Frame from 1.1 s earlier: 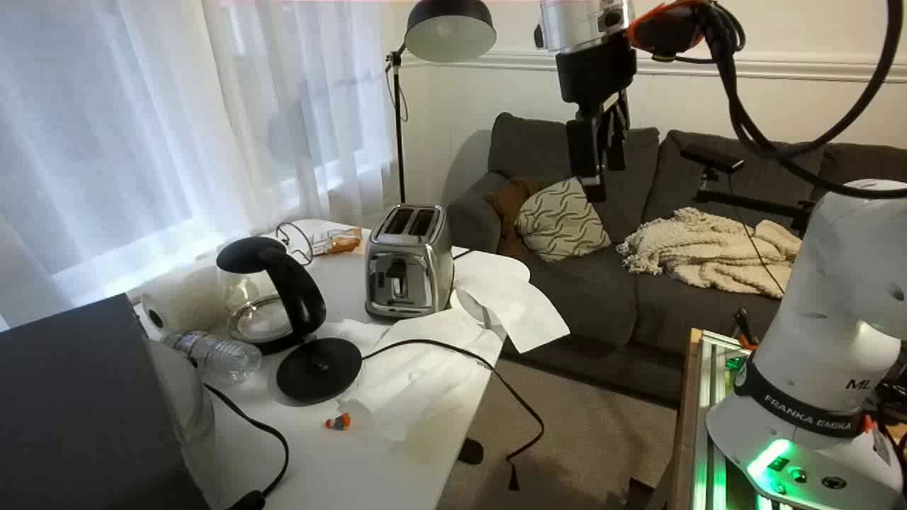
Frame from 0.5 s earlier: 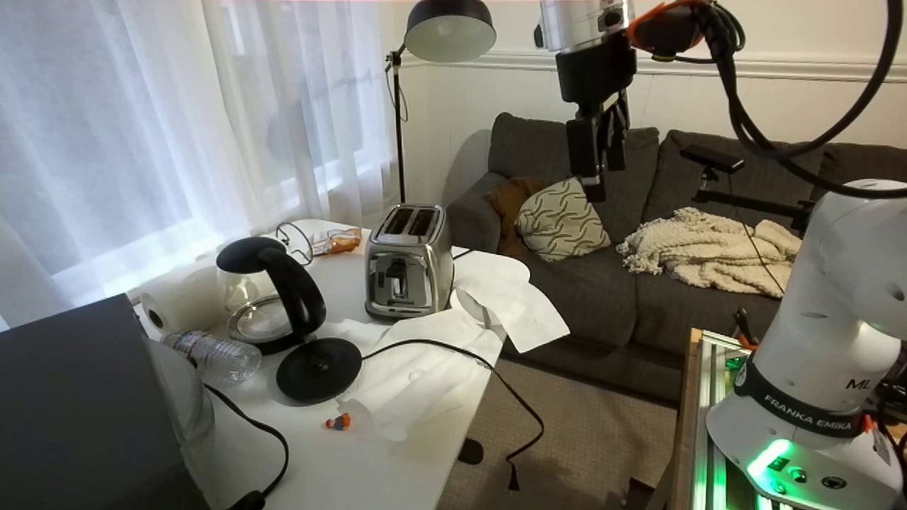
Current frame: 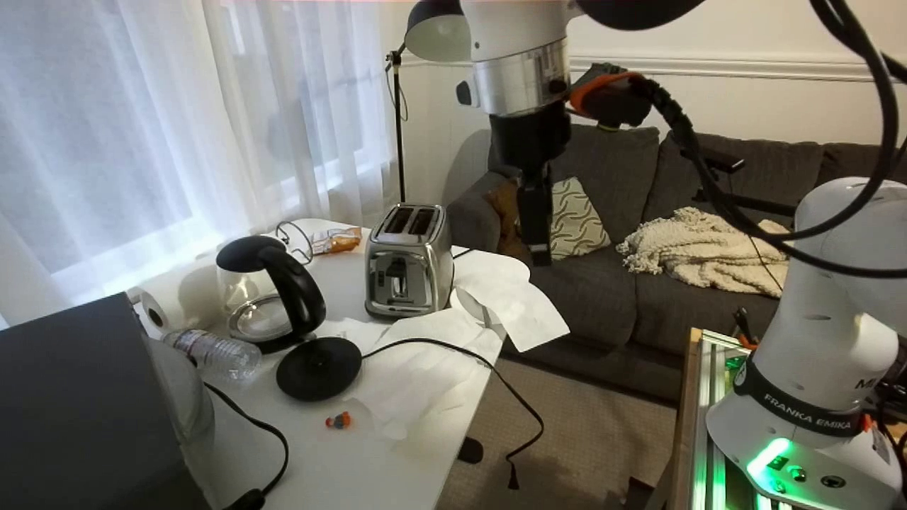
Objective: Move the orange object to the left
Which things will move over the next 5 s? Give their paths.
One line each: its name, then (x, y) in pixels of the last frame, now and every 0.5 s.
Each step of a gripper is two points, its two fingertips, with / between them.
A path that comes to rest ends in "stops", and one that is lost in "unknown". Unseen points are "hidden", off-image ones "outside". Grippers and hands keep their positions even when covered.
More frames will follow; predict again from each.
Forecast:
small orange toy figure: (339, 422) (339, 422) (339, 422) (339, 422) (339, 422) (339, 422) (339, 422) (339, 422) (339, 422) (332, 427) (298, 405)
gripper: (543, 223)/(540, 261) (450, 280)/(455, 321) (413, 332)/(420, 375) (409, 334)/(416, 377) (388, 354)/(396, 397) (368, 383)/(374, 427) (354, 400)/(361, 444) (345, 403)/(352, 445) (343, 416)/(349, 445) (339, 424)/(341, 436) (302, 411)/(304, 424)

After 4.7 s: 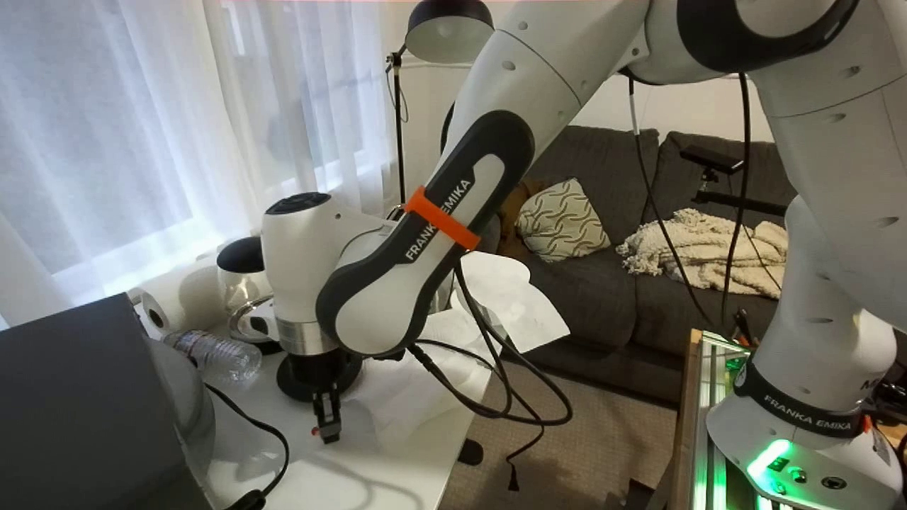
small orange toy figure: (325, 429) (285, 393) (246, 348) (163, 347) (80, 386) (53, 425) (48, 439) stops
gripper: (331, 425)/(333, 437) (291, 392)/(291, 406) (255, 340)/(254, 355) (174, 342)/(175, 361) (84, 374)/(87, 395) (57, 430)/(63, 452) (55, 432)/(62, 453) (60, 405)/(74, 450) (63, 380)/(76, 443) (107, 310)/(91, 378) (240, 282)/(217, 332)

